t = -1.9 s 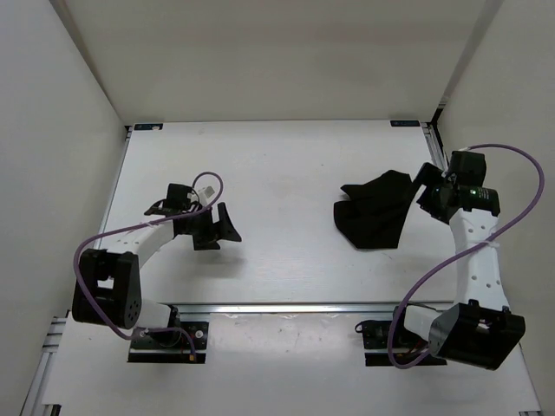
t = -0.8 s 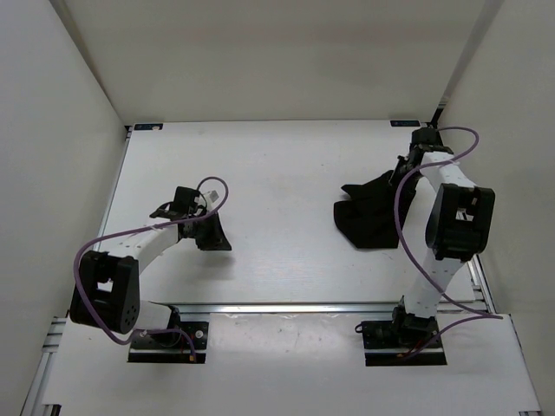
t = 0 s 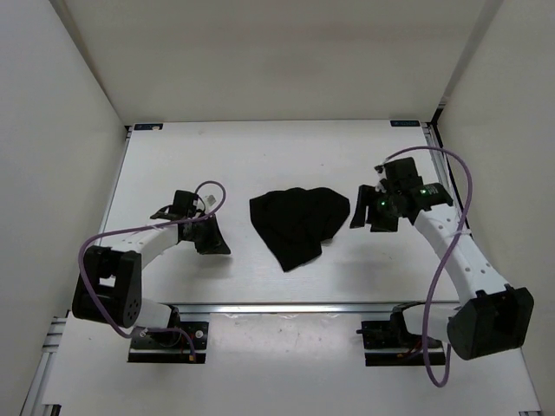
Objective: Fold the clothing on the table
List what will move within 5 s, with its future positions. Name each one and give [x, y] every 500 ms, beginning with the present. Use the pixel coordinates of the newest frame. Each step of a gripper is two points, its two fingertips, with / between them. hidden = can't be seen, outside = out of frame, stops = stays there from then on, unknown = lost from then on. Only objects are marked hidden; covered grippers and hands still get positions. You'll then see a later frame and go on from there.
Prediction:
black cloth: [297, 222] [297, 222] [297, 223] [295, 221] [290, 215] [290, 215] [290, 215] [290, 211] [327, 180] [310, 183] [329, 194]
robot's left gripper: [229, 251]/[229, 251] [240, 215]/[246, 213] [250, 191]/[255, 188] [262, 216]/[264, 215] [257, 232]/[259, 231] [255, 230]/[257, 230] [252, 231]/[254, 230] [247, 230]/[249, 228] [244, 232]/[246, 231] stops
robot's right gripper: [351, 225]/[369, 229] [318, 219]/[331, 220] [310, 242]/[316, 243] [327, 226]/[330, 227] [323, 197]/[335, 198] [331, 229]/[341, 228] [330, 224]/[337, 224] [333, 211]/[333, 211] [329, 146]/[329, 146] [341, 147]/[341, 147] [372, 134]/[372, 134]

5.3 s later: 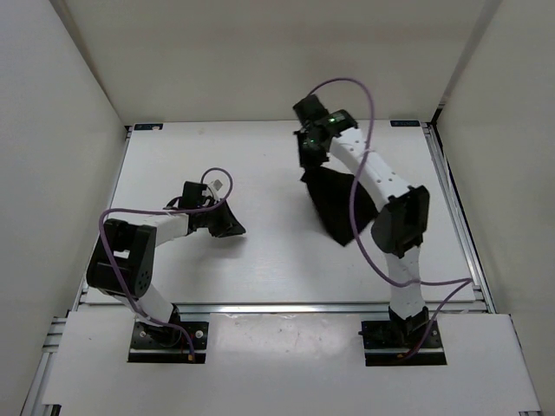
black cloth: [340, 200] [329, 204] [317, 208] [306, 212] [305, 213] [304, 213] [305, 213] [303, 185] [305, 173] [309, 171] [311, 174]
robot's left gripper: [242, 231]/[244, 230] [239, 234]/[241, 233] [242, 240]/[245, 238] [263, 228]/[266, 226] [267, 229]/[272, 226] [261, 227]/[267, 225] [273, 233]/[273, 233] [262, 141]/[262, 141] [240, 171]/[240, 171] [245, 175]/[245, 175] [263, 116]/[263, 116]
robot's right gripper: [306, 168]/[306, 168] [334, 150]/[334, 150] [350, 234]/[350, 234] [348, 238]/[348, 238] [347, 241]/[347, 241] [345, 242]/[345, 242] [348, 239]/[348, 239] [365, 155]/[365, 155] [334, 205]/[334, 205] [366, 177]/[366, 177] [373, 120]/[373, 120]

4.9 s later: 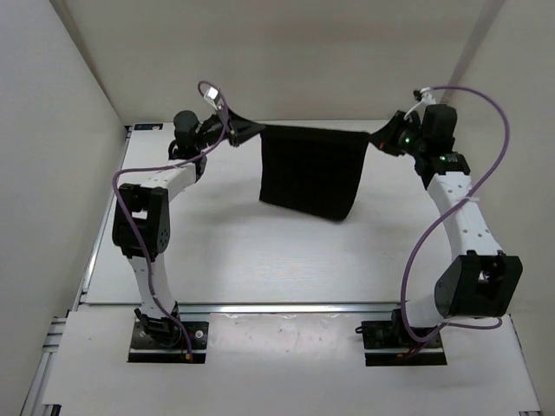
black cloth: [311, 170] [310, 187] [308, 205] [306, 223] stops
robot's left gripper: [265, 127]/[265, 127] [257, 197]/[257, 197] [257, 248]/[257, 248] [267, 214]/[267, 214] [267, 207]/[267, 207] [253, 177]/[254, 173] [272, 213]/[272, 213] [267, 228]/[267, 228] [260, 220]/[260, 220] [259, 224]/[259, 224] [255, 231]/[255, 231]
robot's right gripper: [369, 137]/[369, 137] [358, 198]/[358, 198] [349, 263]/[349, 263] [355, 237]/[355, 237] [355, 212]/[356, 213] [355, 185]/[356, 186] [322, 228]/[322, 228] [325, 181]/[325, 181] [324, 203]/[333, 204] [308, 200]/[317, 198] [302, 204]/[308, 201]

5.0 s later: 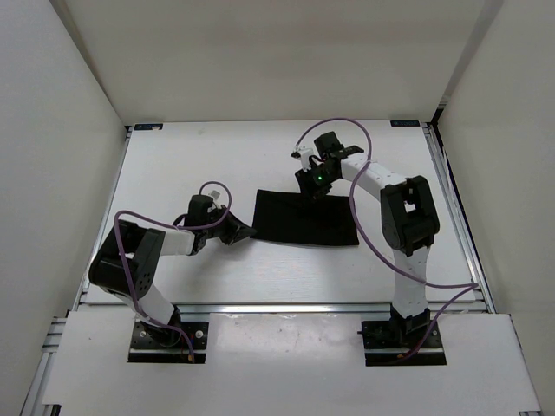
black cloth: [305, 218] [306, 218] [305, 214] [305, 214] [305, 214] [306, 215] [310, 217] [308, 219] [294, 220] [287, 225] [284, 227]
robot's left gripper: [255, 231]/[255, 231] [253, 232]/[253, 232] [253, 234]/[253, 234] [256, 211]/[256, 211] [240, 205]/[240, 205] [243, 208]/[243, 208] [270, 217]/[270, 217] [274, 221]/[274, 221] [270, 223]/[270, 223] [265, 224]/[265, 224] [263, 226]/[263, 226]
robot's right gripper: [302, 205]/[307, 202] [306, 200]/[306, 200] [307, 190]/[309, 189] [355, 191]/[368, 191] [353, 217]/[363, 221] [348, 221]/[348, 221] [360, 228]/[360, 228] [329, 197]/[329, 197] [287, 207]/[287, 207] [279, 212]/[279, 212] [272, 218]/[273, 218]

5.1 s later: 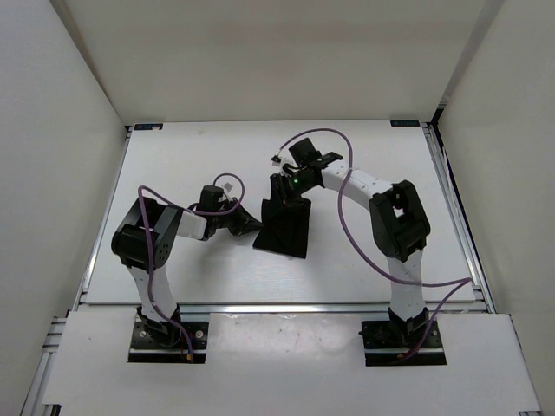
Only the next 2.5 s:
robot's left gripper: [263, 226]/[263, 226] [233, 206]/[233, 206] [295, 202]/[295, 202] [258, 223]/[258, 223] [248, 239]/[248, 239] [232, 224]/[232, 224]
robot's right gripper: [267, 216]/[272, 216] [275, 195]/[275, 195] [321, 200]/[321, 200] [320, 209]/[320, 209] [277, 211]/[277, 211] [261, 245]/[261, 245]

